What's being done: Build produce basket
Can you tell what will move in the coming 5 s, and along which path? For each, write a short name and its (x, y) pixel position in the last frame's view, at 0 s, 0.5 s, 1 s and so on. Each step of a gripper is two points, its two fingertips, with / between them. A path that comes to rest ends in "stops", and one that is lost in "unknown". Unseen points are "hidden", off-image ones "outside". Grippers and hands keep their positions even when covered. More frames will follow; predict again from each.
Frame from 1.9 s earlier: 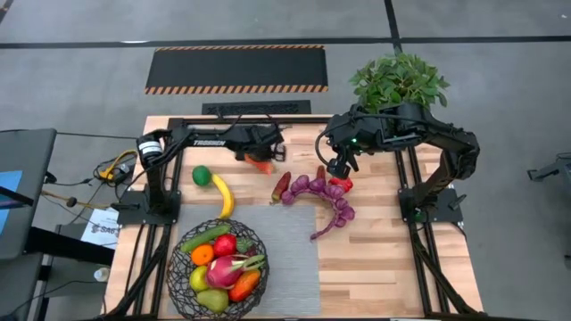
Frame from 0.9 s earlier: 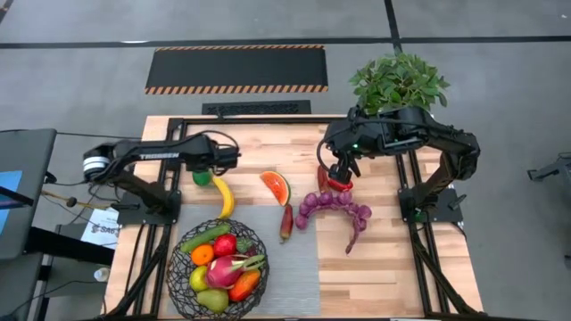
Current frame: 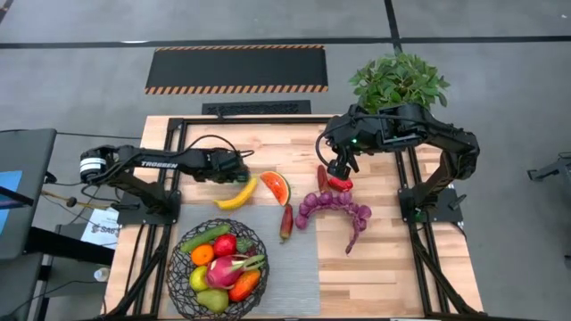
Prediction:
yellow banana: (239, 198) (251, 204) (258, 207) (259, 207) (259, 208) (267, 201) (272, 186) (259, 195) (242, 209) (220, 230) (197, 252)
green lime: hidden hidden hidden (250, 166) (250, 166) (253, 164) hidden hidden (268, 157) stops
robot's left gripper: (229, 175)/(229, 175) (272, 192)/(272, 192) (270, 192)/(274, 199) (268, 197)/(266, 212) (267, 205)/(262, 219) (268, 203)/(267, 208) (275, 187)/(274, 191) (268, 175)/(268, 180) (246, 208)/(246, 214) (228, 236)/(229, 244) (201, 270)/(199, 279)
robot's right gripper: (327, 145)/(327, 144) (327, 145)/(327, 144) (330, 148)/(332, 144) (331, 149)/(334, 143) (332, 150)/(335, 144) (332, 150)/(335, 144) (335, 149)/(337, 142) (351, 140)/(353, 134) (351, 140)/(354, 133) (351, 134)/(354, 127) (350, 130)/(352, 123)

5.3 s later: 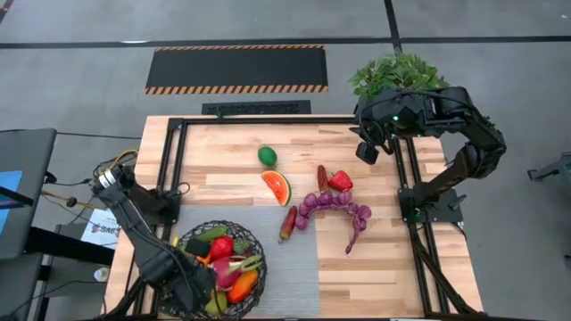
yellow banana: (184, 266) (185, 274) (186, 286) (187, 291) stops
robot's left gripper: (195, 275)/(191, 284) (193, 281)/(187, 289) (195, 293)/(187, 302) (197, 293)/(188, 305) (202, 259)/(195, 278) (228, 204)/(223, 223) (256, 172)/(259, 189) (271, 166)/(275, 182) (275, 165)/(280, 181) (282, 170)/(284, 186) (289, 179)/(290, 194)

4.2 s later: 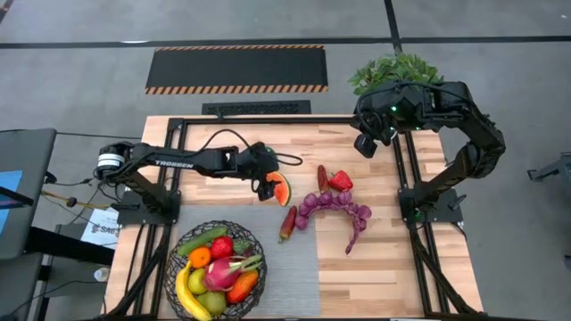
watermelon slice: (277, 186) (277, 186) (277, 186) (276, 187) (274, 187) (259, 193) (239, 201) stops
robot's left gripper: (277, 165)/(281, 181) (285, 174)/(288, 190) (290, 182)/(290, 197) (289, 181)/(290, 196) (296, 174)/(296, 190) (287, 186)/(285, 200) (290, 182)/(291, 191) (269, 175)/(269, 194) (250, 181)/(254, 201) (238, 189)/(242, 208) (238, 188)/(242, 208)

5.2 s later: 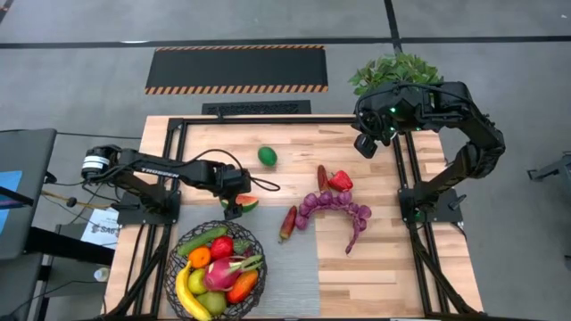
watermelon slice: (238, 202) (238, 202) (238, 202) (238, 202) (239, 203) (240, 203) (242, 201) (245, 200) (245, 208) (245, 222) (245, 236)
robot's left gripper: (238, 188)/(242, 208) (238, 187)/(241, 207) (241, 187)/(243, 207) (241, 192)/(243, 212) (241, 197)/(239, 216) (239, 198)/(239, 213) (240, 199)/(240, 208) (242, 201)/(242, 204) (250, 190)/(251, 192) (262, 177)/(262, 180) (241, 229)/(241, 233)

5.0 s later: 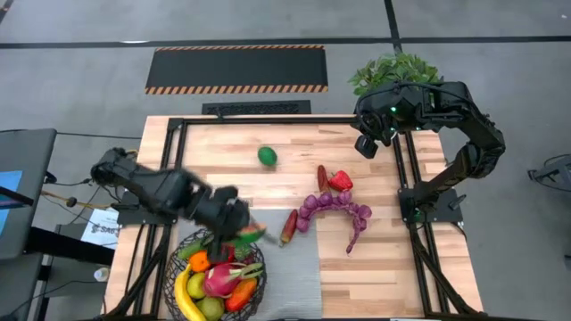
watermelon slice: (245, 236) (217, 267) (189, 298) (194, 297) (193, 291) (191, 286) stops
robot's left gripper: (241, 229)/(241, 233) (206, 268)/(205, 272) (195, 289)/(192, 294) (192, 288)/(181, 299) (204, 256)/(195, 269) (239, 165)/(242, 179) (268, 124)/(284, 135) (266, 143)/(284, 146) (261, 155)/(279, 149) stops

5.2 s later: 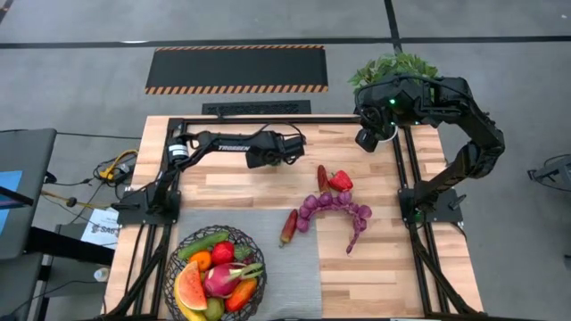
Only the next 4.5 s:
green lime: (273, 158) (279, 164) (274, 166) (227, 202) (204, 249) (202, 253) (200, 258) stops
robot's left gripper: (267, 157)/(279, 155) (272, 164)/(284, 164) (275, 163)/(287, 169) (231, 195)/(242, 205) (210, 232)/(218, 247) (200, 249)/(207, 265) (194, 251)/(202, 273) (217, 214)/(233, 232) (268, 162)/(285, 172) (287, 165)/(301, 176)

